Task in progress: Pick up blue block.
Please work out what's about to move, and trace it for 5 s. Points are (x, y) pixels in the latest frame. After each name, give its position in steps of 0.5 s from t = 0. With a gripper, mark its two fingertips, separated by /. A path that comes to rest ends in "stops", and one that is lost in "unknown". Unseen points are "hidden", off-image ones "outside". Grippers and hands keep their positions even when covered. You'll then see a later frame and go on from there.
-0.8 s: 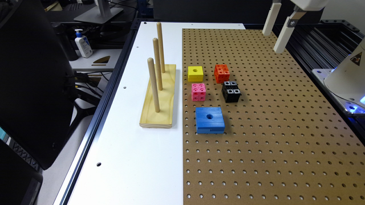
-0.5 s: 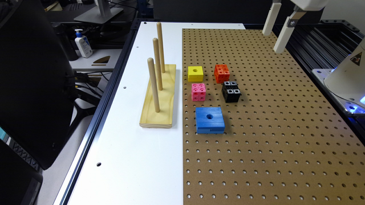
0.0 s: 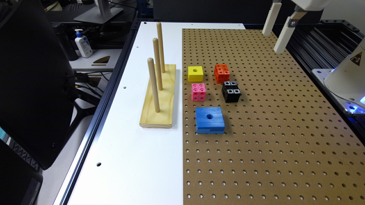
white robot gripper: (278, 52)/(266, 35) (277, 55)/(264, 36) (265, 61)/(253, 40) (253, 66)/(243, 44) (244, 75)/(235, 51) (236, 85)/(228, 59) (228, 96)/(221, 70) (224, 105)/(217, 79) (221, 112)/(215, 85) (218, 118)/(213, 90) (216, 126)/(211, 100)

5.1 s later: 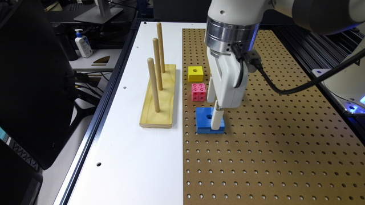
blue square block with hole: (210, 120) (210, 120) (210, 120) (210, 120) (210, 120) (210, 120) (210, 120) (210, 120) (210, 122) (210, 121) (212, 108)
white robot gripper: (215, 128)/(210, 102) (215, 129)/(210, 102) (214, 131)/(210, 103) (204, 134)/(202, 107) (200, 137)/(198, 110) (198, 138)/(197, 111) (198, 138)/(197, 111) (202, 140)/(201, 113) (204, 138)/(202, 116) (204, 138)/(202, 115) (205, 125)/(203, 102)

